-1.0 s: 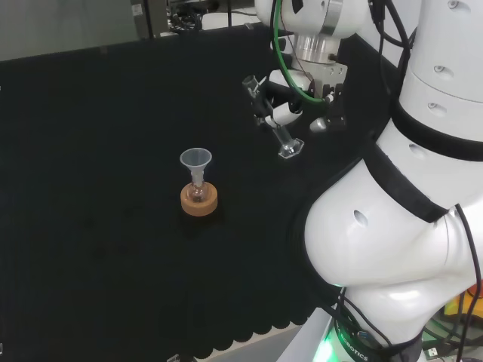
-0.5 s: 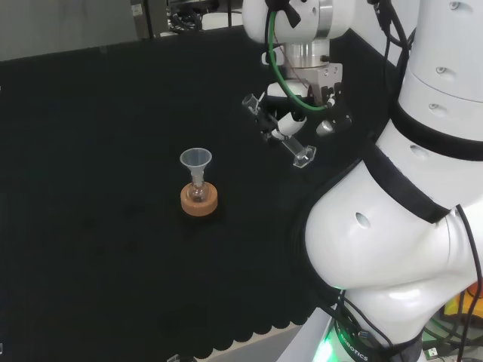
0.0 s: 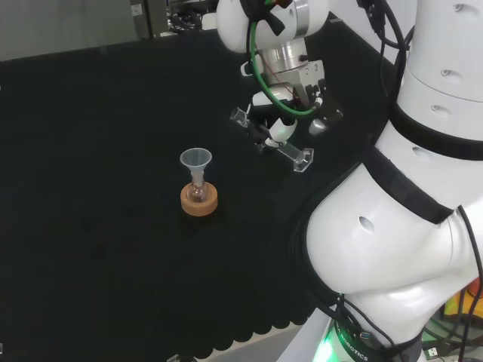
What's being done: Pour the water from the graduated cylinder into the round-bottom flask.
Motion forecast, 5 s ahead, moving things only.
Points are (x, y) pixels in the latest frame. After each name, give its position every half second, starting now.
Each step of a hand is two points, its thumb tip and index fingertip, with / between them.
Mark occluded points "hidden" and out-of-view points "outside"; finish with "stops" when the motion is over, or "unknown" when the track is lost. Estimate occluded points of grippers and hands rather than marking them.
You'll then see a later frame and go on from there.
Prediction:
clear graduated cylinder: (271, 139) (262, 146) (257, 149) (253, 151) (252, 151) (250, 149) (250, 146) (249, 143) (250, 142) stops
white and black robot hand: (269, 143)/(252, 131) (262, 151)/(242, 141) (258, 154)/(237, 147) (253, 156)/(232, 152) (252, 156)/(230, 152) (250, 155)/(228, 151) (248, 153)/(226, 150) stops

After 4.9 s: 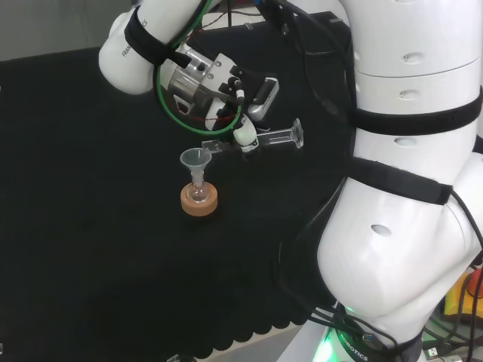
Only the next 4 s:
clear graduated cylinder: (252, 140) (251, 139) (250, 138) (251, 138) (251, 139) (249, 139) (243, 141) (241, 137) (241, 134)
white and black robot hand: (250, 150)/(228, 149) (248, 149)/(226, 149) (248, 148)/(226, 149) (249, 148)/(227, 149) (249, 149)/(227, 150) (247, 148)/(225, 148) (241, 150)/(219, 148) (239, 144)/(217, 140) (239, 140)/(217, 135)

